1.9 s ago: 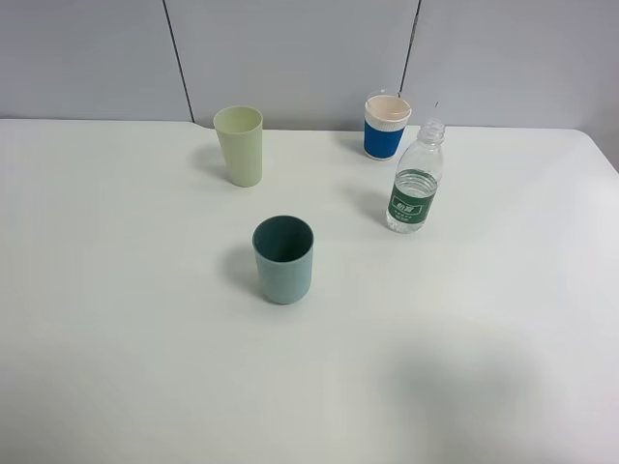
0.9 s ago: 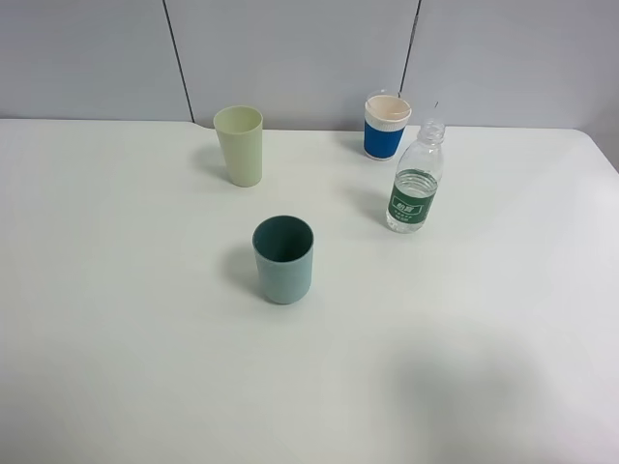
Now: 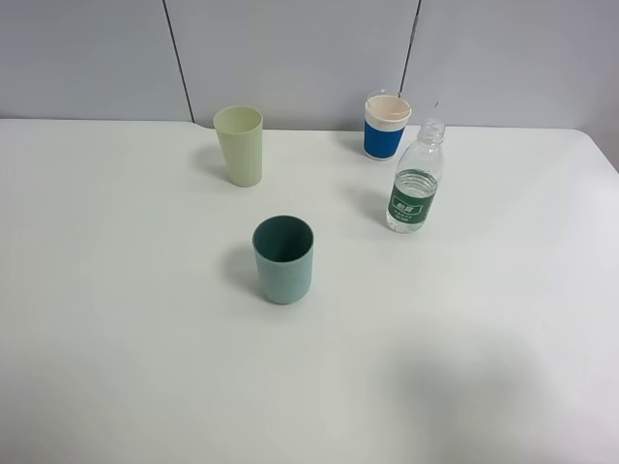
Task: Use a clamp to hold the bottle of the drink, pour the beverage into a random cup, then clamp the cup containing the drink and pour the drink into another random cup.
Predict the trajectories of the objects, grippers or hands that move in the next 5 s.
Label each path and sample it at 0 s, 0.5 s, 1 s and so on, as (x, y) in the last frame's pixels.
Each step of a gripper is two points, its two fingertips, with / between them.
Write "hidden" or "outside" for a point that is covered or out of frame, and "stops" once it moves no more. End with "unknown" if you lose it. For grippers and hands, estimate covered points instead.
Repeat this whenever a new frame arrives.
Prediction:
black robot gripper: outside outside outside outside outside outside (513, 217)/(616, 157) (470, 210)/(561, 155) (447, 223)/(521, 172) (428, 231)/(498, 188) (412, 233)/(478, 199)

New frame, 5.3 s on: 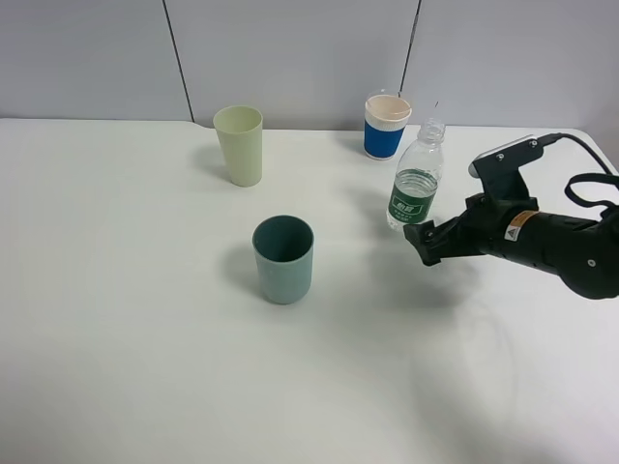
clear water bottle with green label: (416, 180) (416, 180) (416, 180) (416, 180) (416, 180) (416, 180) (417, 179) (408, 172) (387, 157) (366, 143) (347, 137)
black robot gripper: (405, 231)/(467, 201) (396, 214)/(459, 187) (392, 206)/(456, 180) (388, 198)/(449, 173) (384, 190)/(442, 164) (381, 182)/(434, 158) (385, 181)/(429, 162) (378, 175)/(416, 157) (357, 163)/(394, 140) (336, 152)/(372, 124) (315, 155)/(348, 119)

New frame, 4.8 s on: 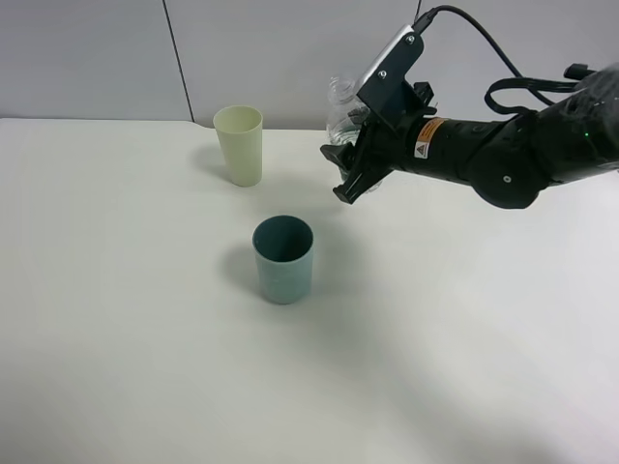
clear water bottle with green label: (354, 136) (339, 139) (335, 143) (334, 144) (334, 144) (333, 143) (332, 143) stops
black robot gripper: (322, 150)/(357, 118) (307, 161)/(337, 121) (304, 166)/(326, 122) (311, 168)/(325, 120) (317, 169)/(322, 120) (322, 168)/(316, 120) (327, 167)/(311, 121) (330, 165)/(305, 120) (332, 162)/(300, 120) stops

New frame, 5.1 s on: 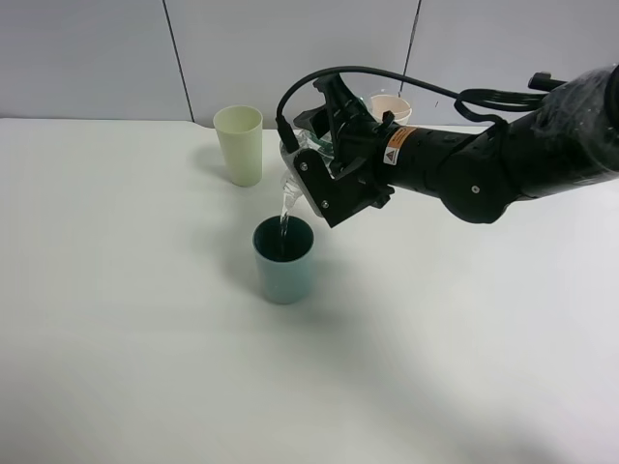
clear water bottle with green label: (328, 141) (327, 139) (325, 137) (323, 136) (321, 136) (319, 135) (317, 134) (316, 134) (315, 135) (308, 138) (309, 140)
black robot gripper: (334, 158)/(295, 122) (333, 156)/(293, 119) (331, 153)/(291, 115) (331, 151)/(289, 116) (330, 149)/(287, 117) (330, 147)/(285, 118) (330, 145)/(284, 118) (330, 143)/(282, 119) (329, 141)/(280, 121) (321, 142)/(272, 126) (316, 151)/(272, 121)

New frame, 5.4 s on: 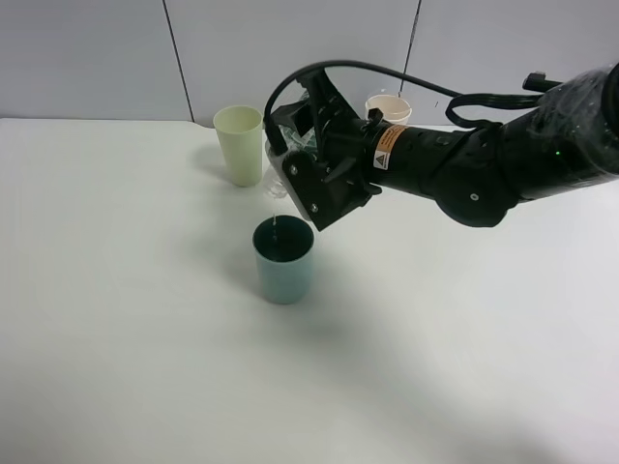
clear water bottle with green label: (309, 142) (323, 133) (336, 124) (360, 128) (391, 139) (388, 153) (385, 167) (382, 178) stops
black robot gripper: (311, 159)/(273, 116) (310, 146)/(304, 110) (309, 134)/(335, 103) (327, 134)/(366, 109) (357, 141)/(399, 124) (355, 154)/(396, 138) (353, 167)/(393, 152) (350, 179)/(392, 163) (343, 185)/(398, 161) (367, 146)/(431, 119) (399, 97)/(474, 67)

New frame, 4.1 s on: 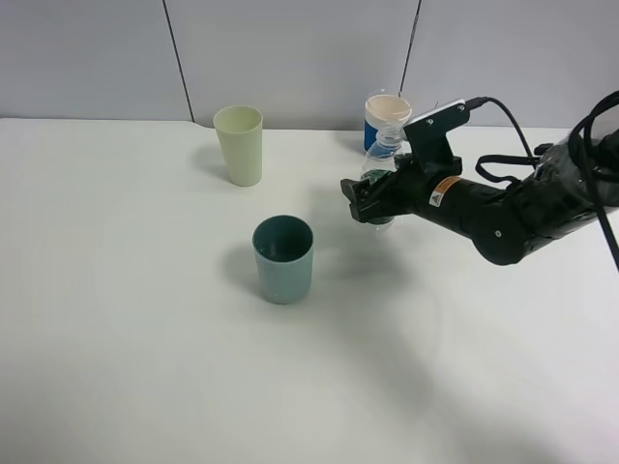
black robot gripper: (342, 184)/(399, 158) (375, 134)/(442, 106) (407, 85)/(485, 55) (502, 44)/(590, 10) outside outside outside outside outside outside outside

